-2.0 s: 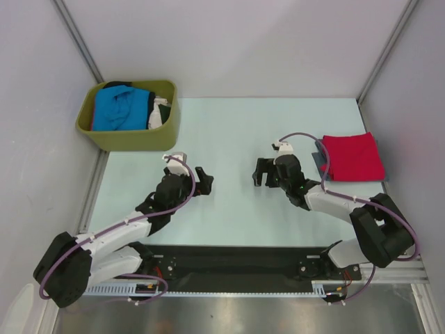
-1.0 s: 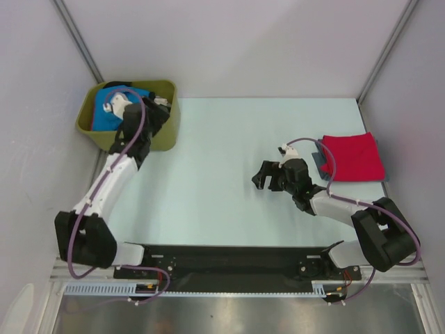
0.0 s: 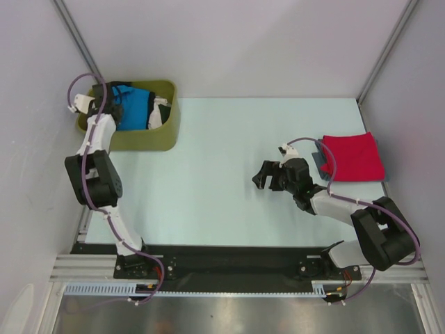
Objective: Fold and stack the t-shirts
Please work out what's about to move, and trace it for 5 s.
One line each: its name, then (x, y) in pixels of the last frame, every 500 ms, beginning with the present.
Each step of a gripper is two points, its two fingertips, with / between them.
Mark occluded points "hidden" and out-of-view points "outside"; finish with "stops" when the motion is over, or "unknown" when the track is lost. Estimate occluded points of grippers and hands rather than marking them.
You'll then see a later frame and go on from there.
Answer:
blue t-shirt: (123, 109) (126, 106) (164, 91) (216, 143) (228, 182) (226, 184) (225, 182) (228, 176) (266, 152) (307, 144) (269, 172)
robot's left gripper: (117, 116)/(117, 115) (124, 119)/(124, 119) (142, 56)/(142, 56) (206, 36)/(206, 36) (217, 134)/(217, 134) (209, 132)/(209, 132) (205, 126)/(205, 126) (206, 126)/(206, 126) (240, 129)/(240, 129) (284, 155)/(284, 155) (211, 187)/(211, 187)
robot's right gripper: (254, 178)/(272, 178) (254, 178)/(272, 178) (254, 178)/(272, 178) (260, 174)/(279, 175) (264, 173)/(282, 174) (237, 190)/(249, 184) (239, 191)/(241, 190) (259, 169)/(259, 169) (303, 118)/(303, 118) (346, 51)/(346, 51) (231, 125)/(231, 125)

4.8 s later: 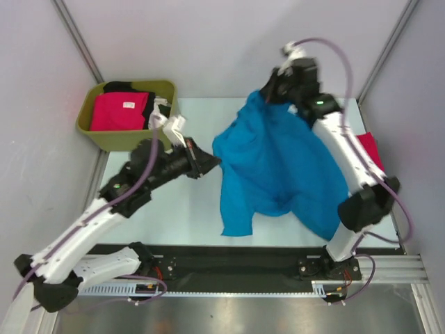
blue t-shirt: (282, 165) (245, 186) (247, 188) (248, 189) (248, 189) (248, 189) (247, 186) (240, 172) (236, 166) stops
robot's left gripper: (222, 160)/(222, 160) (199, 190)/(199, 190) (186, 189)/(186, 189) (170, 187)/(170, 187) (165, 184)/(184, 174) (196, 162)/(216, 156) (211, 159)/(229, 155) (216, 138)/(231, 132) (202, 118)/(220, 110) (187, 131)/(209, 123) (164, 175)/(183, 164)
robot's right gripper: (260, 93)/(260, 93) (204, 136)/(207, 135) (241, 144)/(254, 144) (301, 183)/(316, 189) (292, 162)/(306, 168) (291, 159)/(303, 164) (295, 155)/(300, 156) (295, 137)/(295, 137) (293, 130)/(306, 137) (301, 146)/(316, 156) (313, 154)/(321, 164)

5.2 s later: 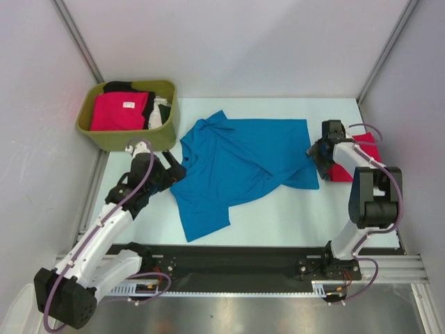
blue t-shirt: (236, 166) (236, 166) (236, 166) (236, 166) (236, 166) (236, 166) (236, 164) (239, 151) (230, 144) (208, 184) (248, 197)
robot's left gripper: (165, 181)/(184, 170) (167, 195)/(186, 184) (168, 204)/(187, 192) (178, 218)/(197, 211) (182, 230)/(196, 226) (185, 236)/(198, 232) (191, 228)/(191, 228) (180, 169)/(180, 169) (156, 115)/(156, 115) (88, 95)/(88, 95) (197, 96)/(197, 96)
robot's right gripper: (310, 158)/(319, 167) (313, 164)/(316, 168) (315, 162)/(315, 162) (318, 172)/(318, 172) (318, 171)/(318, 171) (318, 172)/(318, 172) (318, 170)/(318, 170) (318, 155)/(318, 155) (330, 128)/(330, 128) (388, 130)/(388, 130) (324, 116)/(324, 116)

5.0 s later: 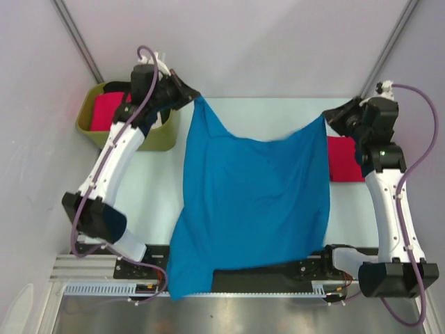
blue t-shirt: (250, 198) (240, 102) (249, 122) (247, 138) (247, 146) (247, 145) (247, 139) stops
robot's left gripper: (199, 92)/(199, 92) (185, 17)/(185, 17) (199, 132)/(199, 132) (189, 163)/(189, 163) (174, 177)/(174, 177) (181, 168)/(181, 168) (182, 142)/(182, 142) (188, 118)/(188, 118) (192, 109)/(192, 109) (190, 110)/(199, 104) (189, 122)/(209, 113)
robot's right gripper: (326, 112)/(326, 112) (333, 74)/(333, 74) (311, 138)/(311, 138) (319, 168)/(319, 168) (319, 188)/(319, 188) (319, 180)/(319, 180) (323, 158)/(323, 158) (321, 153)/(321, 153) (321, 148)/(321, 148) (315, 142)/(324, 150) (304, 161)/(312, 170)

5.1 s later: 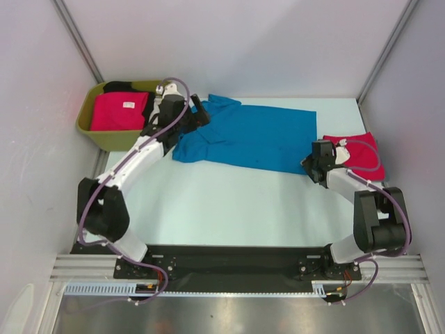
blue t-shirt: (247, 136) (248, 136) (252, 139) (256, 143) (255, 143) (254, 144) (250, 131) (246, 158) (245, 167) stops
robot's left gripper: (188, 125)/(208, 116) (183, 149)/(202, 139) (181, 168)/(198, 157) (180, 165)/(193, 157) (182, 165)/(191, 159) (182, 163)/(182, 163) (174, 136)/(174, 136) (170, 187)/(170, 187) (171, 201)/(171, 201) (172, 203)/(172, 203) (170, 204)/(170, 204)
robot's right gripper: (305, 163)/(311, 172) (314, 169)/(316, 172) (326, 177)/(326, 177) (325, 184)/(325, 184) (325, 184)/(325, 184) (326, 183)/(326, 183) (335, 143)/(335, 143) (327, 193)/(327, 193) (321, 190)/(329, 199) (251, 179)/(257, 179) (212, 188)/(218, 186)

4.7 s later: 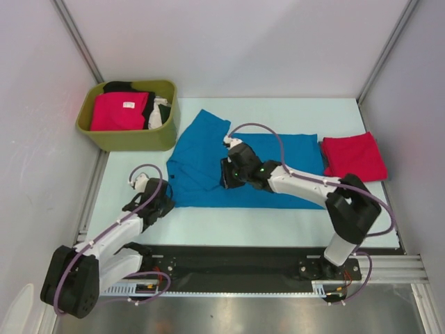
blue t-shirt: (245, 168) (244, 168) (244, 169) (243, 169) (243, 169) (243, 169) (243, 169) (243, 169) (242, 170) (238, 173) (236, 174)
robot's left gripper: (170, 204)/(170, 204) (170, 204)/(170, 204) (169, 204)/(169, 204) (169, 206)/(169, 206) (169, 206)/(169, 206) (168, 206)/(168, 206) (168, 206)/(168, 206) (168, 206)/(168, 206) (168, 207)/(168, 207) (164, 209)/(164, 209) (150, 216)/(167, 201)
robot's right gripper: (221, 183)/(227, 181) (204, 191)/(211, 189) (202, 190)/(207, 189) (211, 181)/(211, 181) (213, 168)/(221, 172) (202, 178)/(203, 178) (197, 182)/(198, 181) (197, 171)/(198, 171) (207, 155)/(213, 156) (258, 172)/(268, 175) (299, 178)/(310, 184)

